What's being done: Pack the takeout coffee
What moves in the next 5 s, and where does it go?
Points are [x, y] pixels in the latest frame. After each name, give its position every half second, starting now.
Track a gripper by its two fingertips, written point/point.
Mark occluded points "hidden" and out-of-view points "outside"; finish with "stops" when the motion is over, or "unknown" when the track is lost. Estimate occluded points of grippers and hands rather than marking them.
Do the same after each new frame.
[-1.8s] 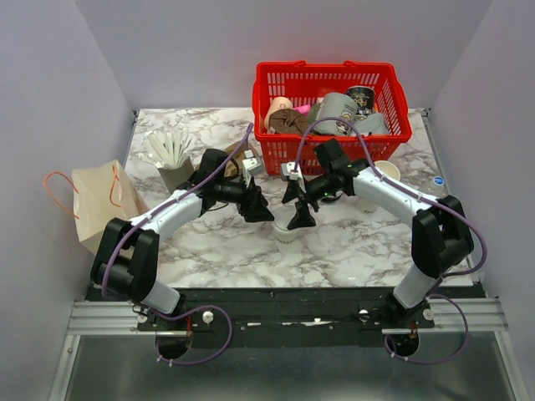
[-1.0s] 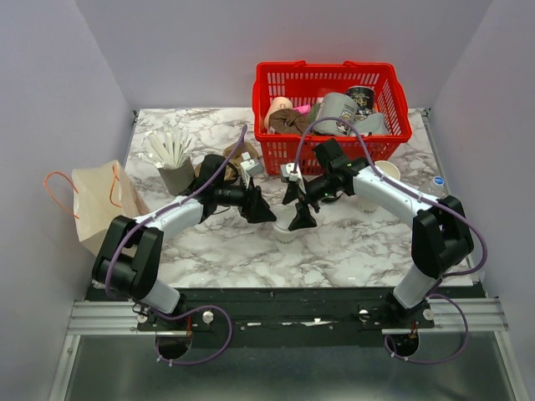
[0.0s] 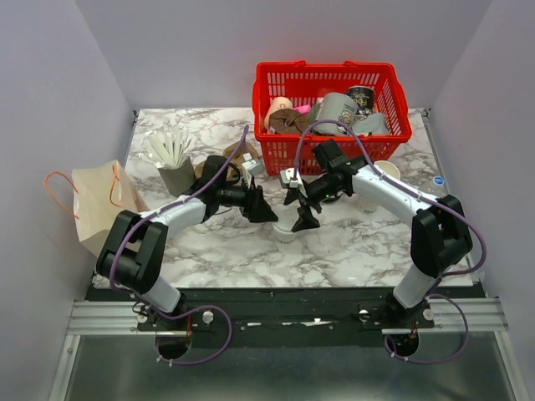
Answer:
robot's left gripper: [272, 208]/[279, 218] [273, 209]/[280, 219] [277, 215]/[282, 223] [280, 214]/[282, 215] [278, 211]/[282, 215] [274, 209]/[278, 214] [262, 216]/[269, 219] [263, 213]/[270, 215] stops

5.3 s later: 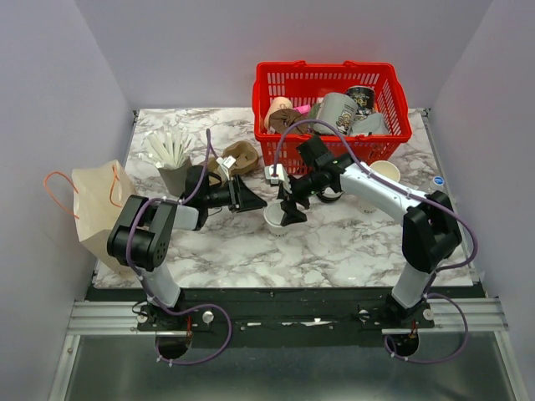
robot's left gripper: [263, 204]/[267, 202] [263, 203]/[267, 201] [260, 204]/[265, 203] [260, 203]/[264, 201] [253, 216]/[259, 214] [248, 201]/[258, 202] [257, 196]/[265, 197] [267, 200]/[274, 202] [272, 200]/[278, 201] [273, 200]/[280, 201] [268, 187]/[277, 189]
robot's right gripper: [283, 227]/[279, 205] [282, 226]/[279, 205] [281, 226]/[277, 205] [280, 227]/[277, 206] [276, 231]/[274, 210] [279, 228]/[278, 208] [281, 227]/[281, 209] [280, 223]/[282, 206] [283, 217]/[286, 200] [293, 214]/[291, 190] [288, 213]/[283, 188]

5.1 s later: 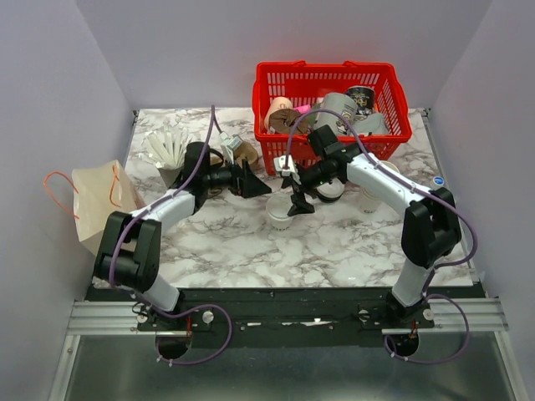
white lidded coffee cup: [280, 211] [280, 211] [280, 211] [281, 211] [280, 211] [279, 211] [278, 211] [280, 207] [283, 198] [285, 188] [288, 187]
robot's left gripper: [261, 184]/[272, 189] [266, 196]/[272, 216] [269, 197]/[275, 218] [272, 198]/[276, 215] [278, 199]/[283, 214] [273, 197]/[282, 220] [245, 197]/[258, 218] [232, 181]/[250, 199] [227, 169]/[246, 185] [215, 158]/[237, 171] [212, 145]/[230, 162]
robot's right gripper: [288, 214]/[282, 189] [287, 216]/[281, 193] [286, 215]/[280, 194] [286, 216]/[281, 195] [289, 214]/[287, 194] [285, 216]/[283, 195] [283, 216]/[281, 195] [283, 214]/[283, 193] [285, 202]/[288, 182] [288, 190]/[293, 171] [292, 194]/[299, 172]

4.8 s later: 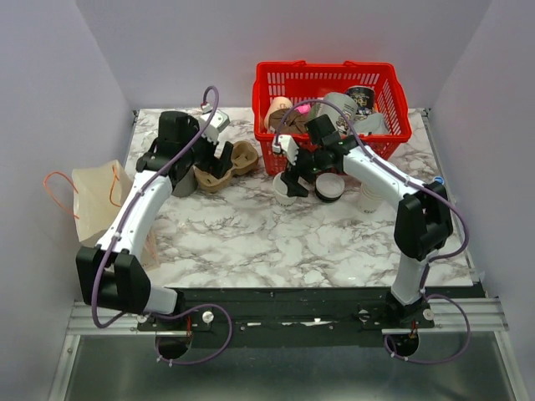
robot's left gripper: [210, 149]/[231, 164] [215, 151]/[231, 166] [215, 162]/[228, 178] [216, 170]/[227, 183] [217, 178]/[225, 186] [219, 181]/[223, 185] [220, 175]/[222, 176] [219, 161]/[226, 168] [224, 148]/[234, 156] [225, 157]/[232, 164] [225, 157]/[231, 163]
robot's right gripper: [289, 194]/[296, 171] [294, 191]/[303, 168] [295, 178]/[304, 154] stops

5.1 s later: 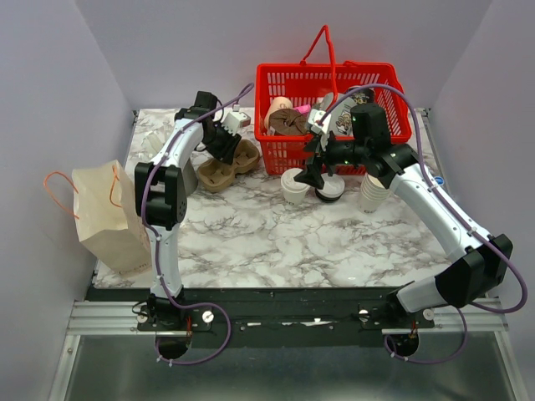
brown cardboard cup carrier: [228, 165] [228, 165] [228, 165] [228, 165] [228, 165] [228, 165] [228, 165] [228, 165] [227, 162] [225, 155] [222, 150]
robot's left gripper: [225, 158]/[231, 163] [225, 159]/[231, 165] [226, 160]/[230, 164] [227, 158]/[227, 158] [221, 151]/[231, 159] [223, 156]/[231, 163] [224, 158]/[230, 164] [226, 161]/[231, 166] [225, 159]/[229, 163] [218, 150]/[224, 153] [218, 135]/[224, 138]

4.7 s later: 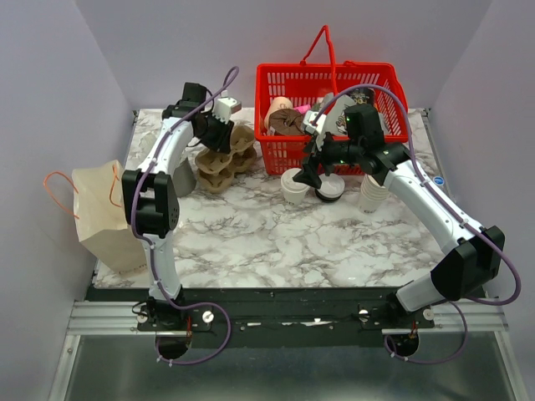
brown cardboard cup carrier: [225, 150] [220, 150] [212, 194] [208, 230] stops
paper bag with orange handles: [114, 217] [114, 217] [114, 217] [114, 217] [114, 217] [114, 217] [111, 212] [108, 204] [104, 196] [113, 144] [185, 98]
robot's left gripper: [222, 147]/[228, 151] [219, 138]/[225, 141] [210, 189]/[216, 193] [202, 223]/[209, 226] [196, 209]/[213, 217] [66, 127]/[107, 135] [39, 200]/[72, 199] [74, 213]/[91, 210] [74, 188]/[74, 188] [78, 140]/[78, 140] [143, 78]/[143, 78]
robot's right gripper: [293, 178]/[302, 152] [295, 179]/[304, 153] [296, 178]/[306, 151] [295, 178]/[305, 152] [294, 179]/[304, 153] [290, 178]/[298, 154] [283, 179]/[291, 155] [283, 180]/[290, 156] [284, 183]/[292, 159] [284, 178]/[291, 153] [281, 144]/[294, 121]

